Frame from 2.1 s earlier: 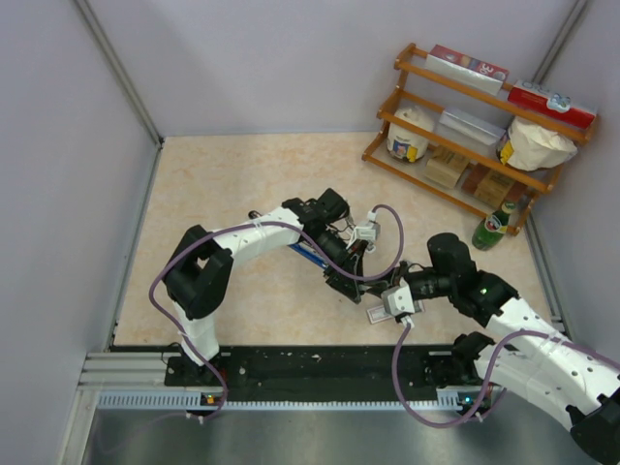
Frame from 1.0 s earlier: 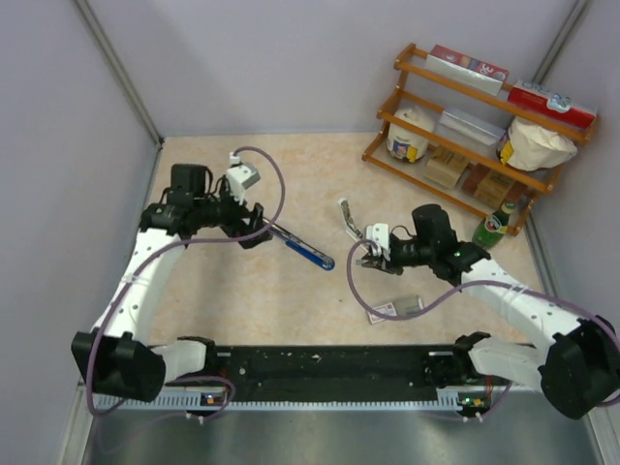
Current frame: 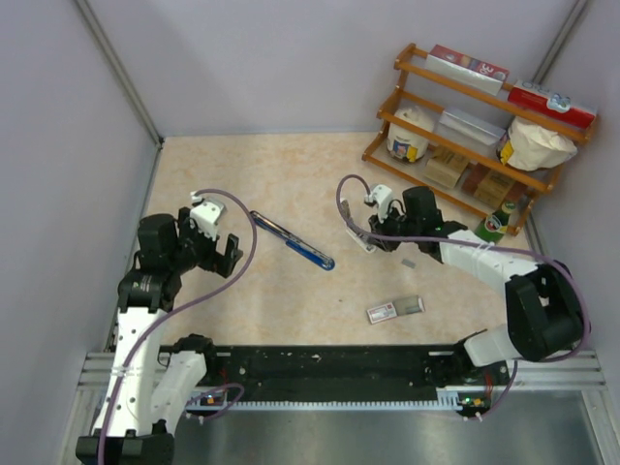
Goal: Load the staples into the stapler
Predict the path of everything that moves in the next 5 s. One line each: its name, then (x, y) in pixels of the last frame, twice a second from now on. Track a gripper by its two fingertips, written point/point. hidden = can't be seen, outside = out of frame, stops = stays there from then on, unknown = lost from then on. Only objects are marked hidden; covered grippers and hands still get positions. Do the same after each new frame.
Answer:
robot's right gripper: (368, 239)/(370, 237) (367, 235)/(370, 232) (357, 235)/(362, 228) (356, 235)/(361, 228) (357, 238)/(363, 231) (359, 241)/(363, 235) (361, 238)/(363, 236) (361, 235)/(361, 234) (360, 232)/(361, 231) (384, 223)/(385, 222) (388, 240)/(389, 240)

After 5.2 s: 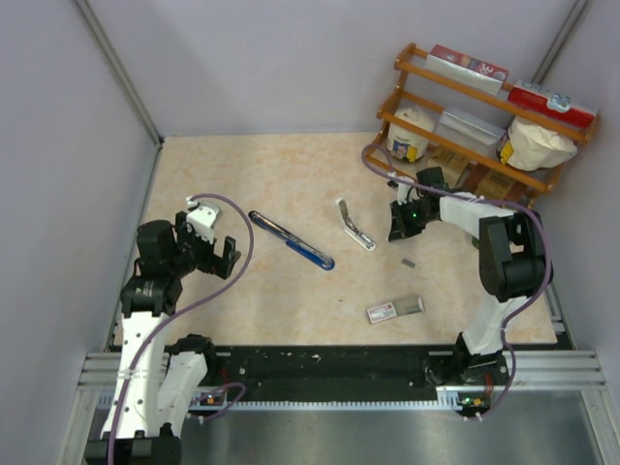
small grey staple strip: hidden hidden (383, 235) (383, 234) (384, 232) hidden hidden hidden hidden (395, 215) (392, 230)
robot's right gripper: (390, 239)/(391, 239) (391, 241)/(394, 240) (390, 239)/(394, 237) (380, 231)/(385, 228) (385, 233)/(390, 230) (389, 231)/(392, 229) (384, 229)/(389, 226) (384, 230)/(387, 229) (386, 210)/(387, 210) (396, 217)/(405, 211) (393, 230)/(405, 221)

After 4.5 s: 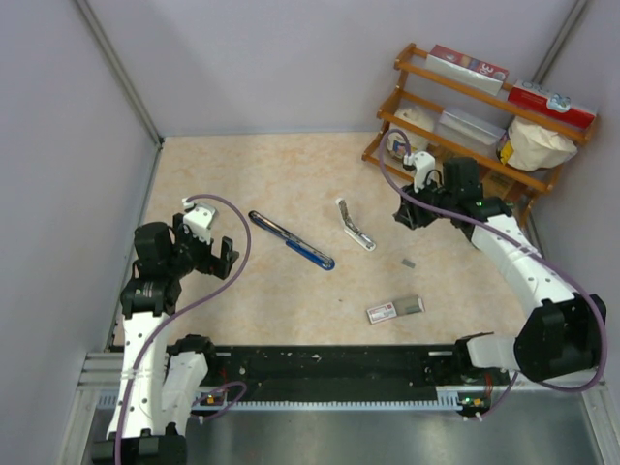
small grey staple strip: (395, 215) (392, 230) (385, 245) (379, 264) hidden hidden hidden hidden hidden hidden (378, 256)
robot's left gripper: (207, 238)/(238, 253) (208, 238)/(238, 253) (259, 229)/(278, 254) (353, 223)/(350, 261) (380, 250)/(370, 278) (381, 258)/(373, 278) (384, 261)/(378, 276) (384, 265)/(380, 275) (381, 272)/(381, 272) (374, 267)/(374, 267) (371, 255)/(371, 255)
robot's right gripper: (396, 217)/(405, 211) (392, 231)/(405, 221) (386, 247)/(403, 224) (380, 266)/(383, 241) (382, 270)/(380, 252) (382, 271)/(380, 254) (382, 270)/(380, 255) (383, 270)/(380, 255) (385, 268)/(383, 253) (402, 267)/(408, 235) (405, 269)/(415, 236)

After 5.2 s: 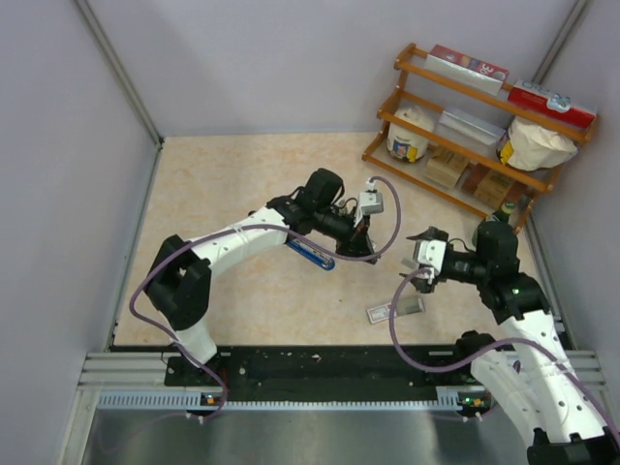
small grey staple strip: (378, 256) (382, 259) (384, 260) (382, 261) (380, 262) (380, 262) (380, 262) (380, 262) (380, 262) (374, 281) (368, 298)
robot's right gripper: (400, 271)/(407, 239) (389, 270)/(391, 246) (385, 265)/(387, 248) (385, 261)/(386, 247) (384, 270)/(384, 258) (382, 265)/(383, 255) stops

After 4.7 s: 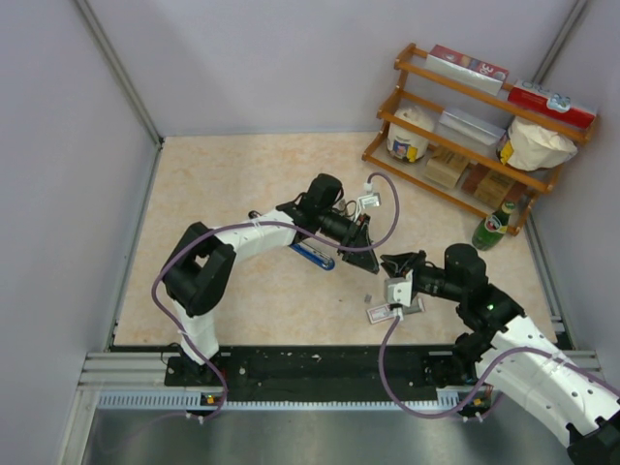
robot's left gripper: (379, 266)/(379, 271) (365, 254)/(366, 259) (316, 235)/(320, 248) (297, 245)/(303, 259) (296, 246)/(302, 260) (288, 241)/(296, 258) (283, 239)/(292, 257) (280, 238)/(291, 256) stops
robot's right gripper: (381, 261)/(381, 257) (383, 265)/(384, 255) (389, 293)/(387, 282) (383, 299)/(380, 291) (375, 290)/(373, 279) (378, 295)/(379, 280) (379, 300)/(382, 289) (376, 305)/(380, 295) (377, 301)/(380, 294) (378, 296)/(380, 292) (373, 285)/(376, 279)

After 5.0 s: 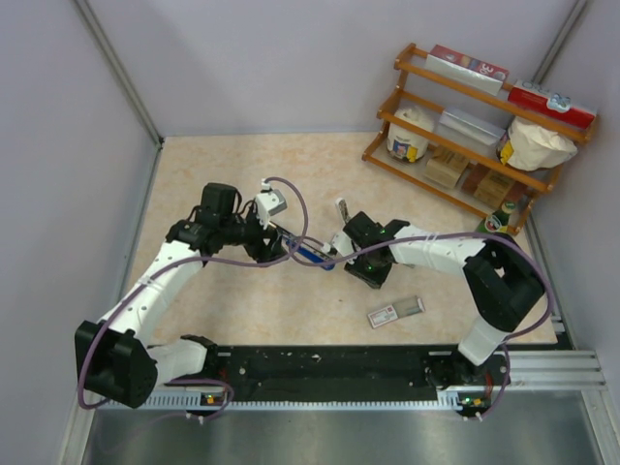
robot's left gripper: (276, 236)/(288, 256) (276, 235)/(289, 255) (274, 234)/(288, 256) (275, 235)/(288, 256) (275, 235)/(289, 257) (275, 235)/(289, 257) (275, 236)/(289, 258) (263, 236)/(280, 258) (219, 233)/(243, 250) (221, 241)/(245, 258) (221, 241)/(245, 258)
robot's right gripper: (373, 285)/(376, 279) (368, 278)/(372, 269) (365, 279)/(368, 273) (370, 285)/(372, 279) (369, 285)/(372, 279) (368, 282)/(370, 277) (368, 280)/(369, 278) (366, 269)/(367, 267) (360, 222)/(361, 220) (363, 230)/(364, 229) (363, 230)/(364, 229)

